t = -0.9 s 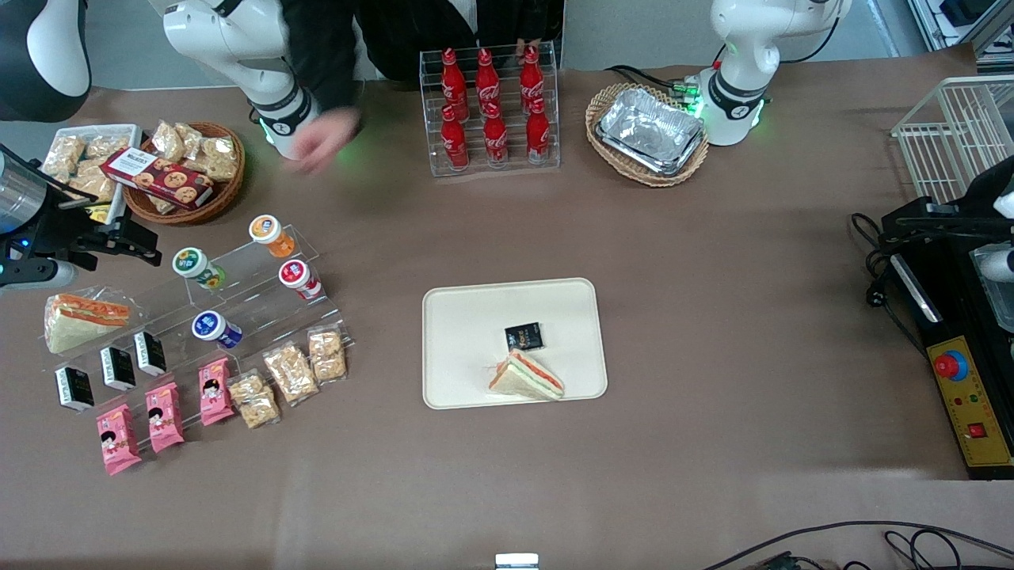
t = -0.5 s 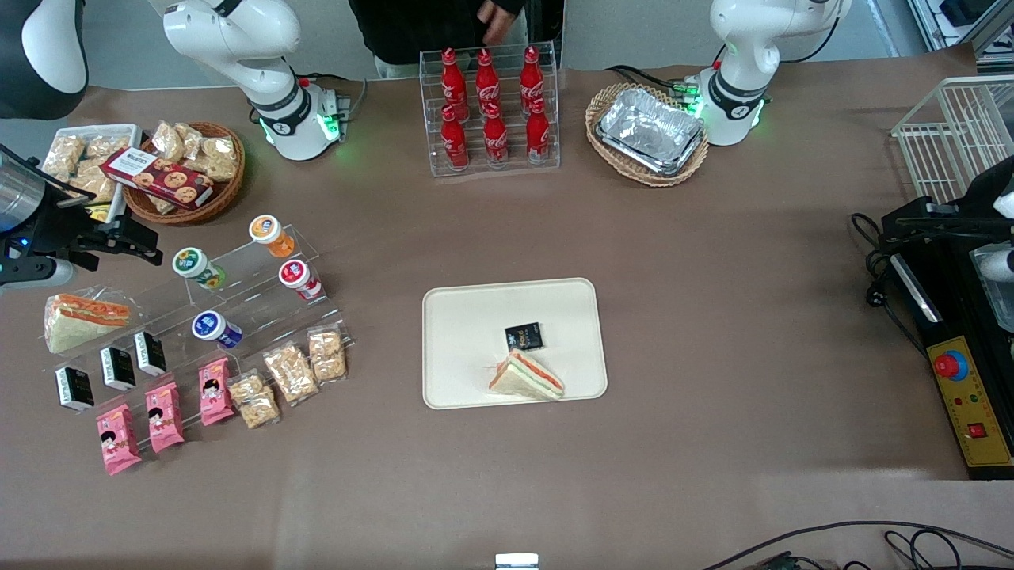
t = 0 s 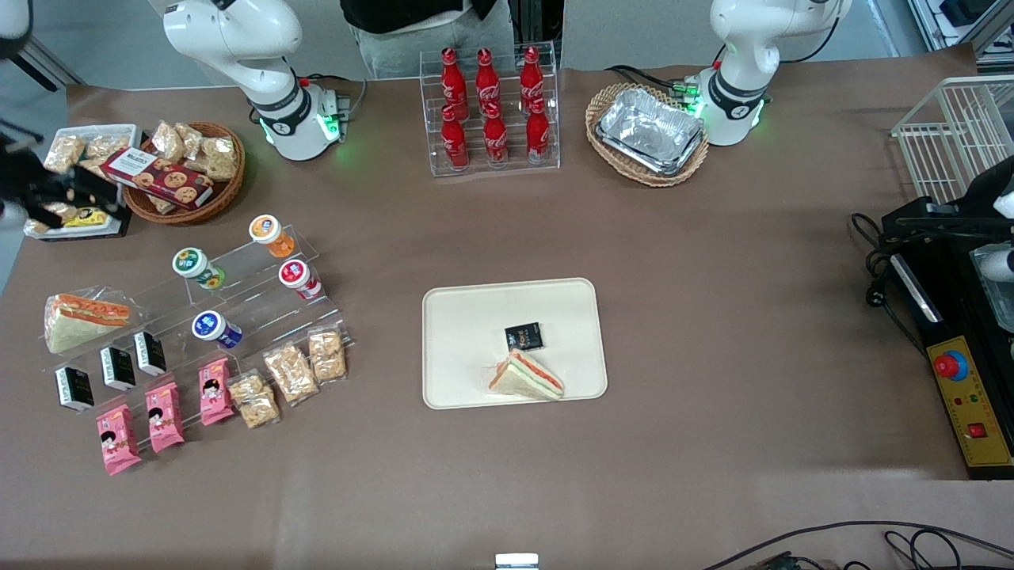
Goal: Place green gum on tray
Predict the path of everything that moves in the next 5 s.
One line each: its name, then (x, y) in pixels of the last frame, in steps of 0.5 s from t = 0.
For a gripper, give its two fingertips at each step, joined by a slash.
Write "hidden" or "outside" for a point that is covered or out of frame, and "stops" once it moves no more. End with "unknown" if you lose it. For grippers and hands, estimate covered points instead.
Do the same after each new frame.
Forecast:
green gum bottle with white lid: (198, 268) (198, 268) (198, 268) (198, 268) (198, 268) (199, 264) (209, 238) (219, 212) (343, 219) (431, 269) (455, 296)
gripper: (66, 222)/(124, 214) (75, 195)/(130, 187) (125, 238)/(175, 232) (155, 263)/(202, 257) (161, 267)/(206, 262) (172, 270)/(204, 266) (170, 268)/(198, 265) (137, 206)/(174, 200) (325, 191)/(359, 190) (410, 266)/(438, 267) (438, 294)/(463, 295)

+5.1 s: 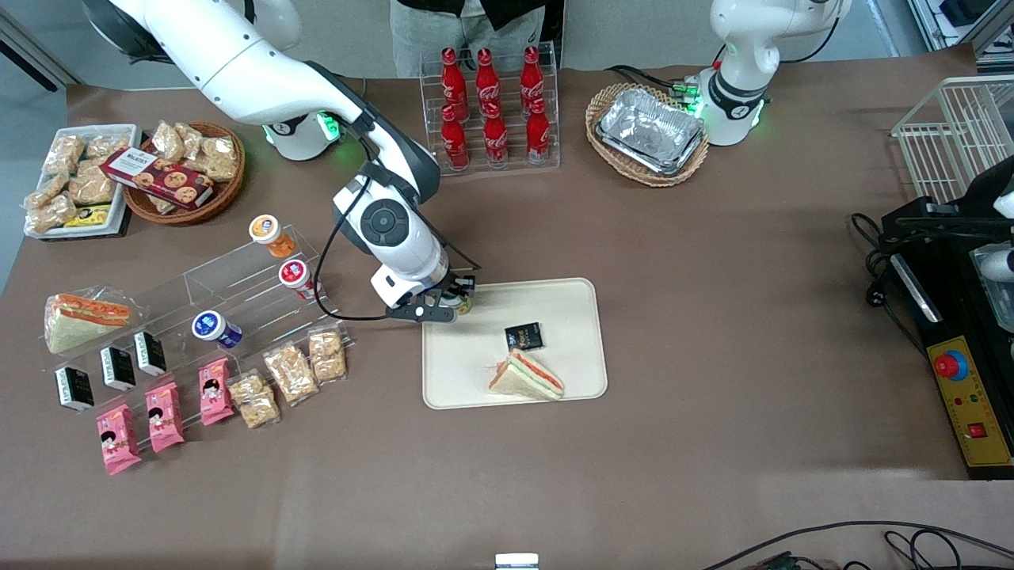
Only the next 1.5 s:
gripper: (439, 297)/(464, 298) (430, 303)/(466, 306) (395, 303)/(438, 307) (222, 258)/(277, 260)

